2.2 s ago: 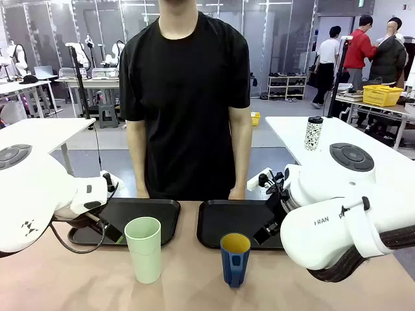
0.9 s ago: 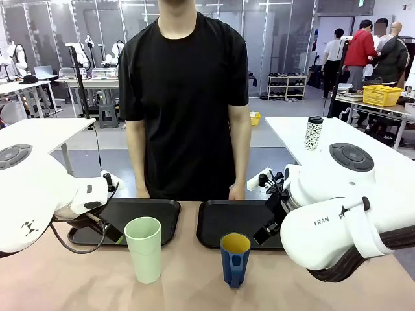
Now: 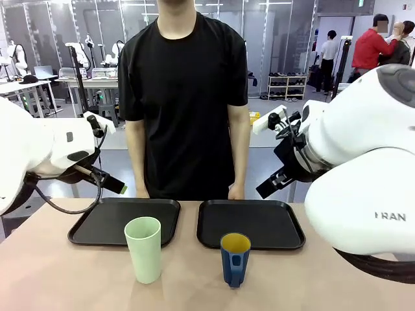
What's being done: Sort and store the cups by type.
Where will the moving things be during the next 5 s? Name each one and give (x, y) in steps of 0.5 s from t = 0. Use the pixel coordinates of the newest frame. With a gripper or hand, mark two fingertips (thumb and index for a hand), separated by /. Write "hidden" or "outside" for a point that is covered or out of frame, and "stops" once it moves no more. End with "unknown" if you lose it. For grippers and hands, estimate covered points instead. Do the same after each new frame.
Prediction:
hand on the left: (149, 206)/(144, 215) (149, 206)/(144, 215) (150, 206)/(145, 215) (150, 206)/(145, 215) (154, 189)/(145, 205) (158, 172)/(145, 195) (164, 169)/(149, 192) (169, 169)/(155, 191) (172, 170)/(156, 190) (171, 170)/(154, 190) (171, 170)/(153, 189)
hand on the right: (228, 202)/(234, 212) (228, 202)/(234, 212) (228, 202)/(234, 212) (228, 202)/(233, 212) (224, 197)/(228, 205) (220, 193)/(222, 199) (225, 195)/(227, 201) (231, 199)/(235, 206) (236, 201)/(240, 208) (238, 203)/(243, 210) (238, 203)/(244, 211)
robot's left gripper: (124, 187)/(99, 174) (121, 187)/(96, 174) (79, 200)/(52, 195) (69, 213)/(42, 212) (72, 213)/(45, 211) (72, 212)/(45, 211) (72, 212)/(45, 211) (73, 212)/(48, 208) (66, 223)/(54, 205) (62, 237)/(63, 212) (65, 234)/(65, 210)
robot's right gripper: (292, 172)/(264, 190) (300, 171)/(271, 189) (330, 189)/(302, 200) (332, 204)/(305, 213) stops

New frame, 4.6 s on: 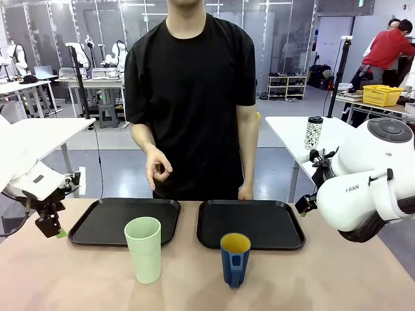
robot's left gripper: (62, 236)/(62, 211) (71, 233)/(74, 208) (78, 230)/(92, 205) (73, 249)/(88, 224) (76, 259)/(88, 231) (70, 250)/(85, 221) (67, 238)/(85, 211) (70, 238)/(88, 212) (69, 237)/(87, 210) (70, 237)/(87, 211) (83, 244)/(100, 218)

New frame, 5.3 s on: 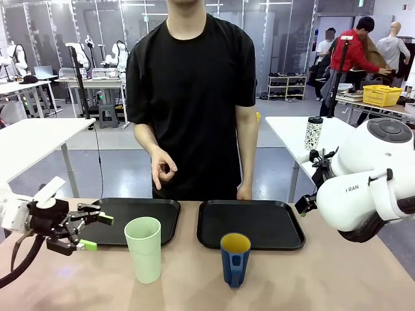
light green plastic cup: (144, 249) (144, 249) (144, 249) (144, 249) (145, 249) (145, 250) (145, 251) (145, 252) (145, 252) (146, 252) (134, 243)
hand on the left: (176, 170)/(159, 189) (176, 169)/(158, 189) (175, 169)/(158, 189) (175, 170)/(159, 189) (175, 171)/(159, 191) (175, 172)/(158, 192) (173, 172)/(156, 192) (172, 171)/(155, 191) (171, 171)/(155, 190) (169, 173)/(158, 189) (161, 188)/(157, 198)
robot's left gripper: (98, 247)/(114, 222) (110, 252)/(126, 228) (115, 256)/(130, 233) (125, 256)/(139, 234) (133, 257)/(147, 235) (133, 260)/(150, 239) (134, 267)/(151, 244) (138, 268)/(156, 246) (142, 270)/(160, 248) (146, 269)/(160, 251) (136, 259)/(152, 239)

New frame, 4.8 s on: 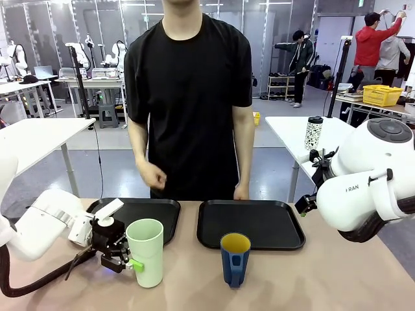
light green plastic cup: (147, 252) (115, 229) (95, 226) (95, 226) (95, 226) (95, 226) (95, 226) (129, 201) (169, 183) (187, 185) (192, 188)
hand on the left: (165, 178)/(162, 187) (154, 203)/(148, 213) (155, 203)/(150, 213) (155, 203)/(150, 213) (153, 203)/(148, 213) (145, 201)/(140, 211) (142, 201)/(136, 210) (149, 203)/(143, 213) (155, 205)/(150, 214) stops
hand on the right: (233, 203)/(239, 211) (231, 203)/(237, 211) (230, 203)/(235, 211) (228, 202)/(234, 211) (220, 142)/(224, 151) (211, 160)/(223, 177) (206, 168)/(219, 188) (209, 170)/(221, 191) (212, 172)/(223, 194) stops
robot's left gripper: (144, 268)/(160, 248) (112, 245)/(129, 224) (94, 243)/(111, 222) (95, 244)/(112, 222) (95, 244)/(112, 222) (95, 244)/(112, 222) (95, 244)/(112, 222) (124, 213)/(137, 196) (175, 191)/(182, 178) (194, 195)/(201, 183) (193, 195)/(200, 184)

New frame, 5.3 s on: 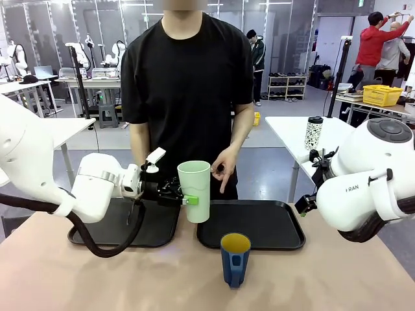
light green plastic cup: (195, 191) (211, 193) (221, 194) (226, 200) (230, 206) stops
hand on the right: (211, 170)/(222, 192) (212, 170)/(222, 192) (212, 170)/(223, 192) (213, 170)/(223, 192) (213, 171)/(224, 192) (213, 172)/(224, 192) (215, 176)/(224, 189) (224, 188)/(232, 199) (234, 199)/(239, 208) (236, 201)/(241, 210) (236, 201)/(241, 210)
robot's left gripper: (199, 200)/(205, 188) (217, 203)/(218, 190) (226, 202)/(225, 189) (234, 209)/(232, 196) (234, 214)/(233, 202) (235, 215)/(234, 202) (234, 218)/(233, 203) (232, 218)/(232, 203) (224, 218)/(223, 204) (207, 220)/(206, 205) (193, 217)/(192, 202)

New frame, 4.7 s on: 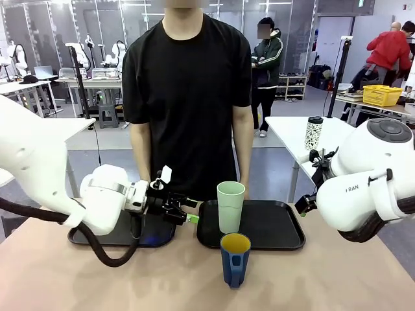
hand on the left: (155, 205)/(150, 214) (155, 205)/(150, 214) (155, 205)/(150, 214) (155, 204)/(150, 213) (156, 203)/(150, 213) (155, 203)/(149, 213) (153, 203)/(148, 213) (144, 201)/(138, 211) (140, 201)/(134, 211) (144, 202)/(139, 213) (149, 203)/(143, 214)
hand on the right: (236, 201)/(241, 210) (236, 201)/(241, 210) (236, 201)/(241, 210) (236, 201)/(241, 210) (235, 201)/(241, 210) (224, 171)/(230, 182) (212, 146)/(222, 169) (208, 157)/(224, 184) (207, 165)/(224, 192) (210, 168)/(226, 196) (211, 169)/(226, 198)
robot's left gripper: (198, 218)/(197, 203) (194, 218)/(192, 202) (194, 218)/(192, 203) (150, 227)/(152, 208) (80, 243)/(82, 220) (64, 238)/(65, 216) stops
robot's right gripper: (331, 205)/(304, 212) (331, 205)/(304, 212) (331, 205)/(304, 212) (331, 205)/(304, 212) (331, 205)/(304, 212) (331, 205)/(304, 212) (331, 205)/(304, 212) (331, 205)/(304, 212) (331, 205)/(304, 212) (336, 182)/(320, 203) (326, 183)/(324, 210)

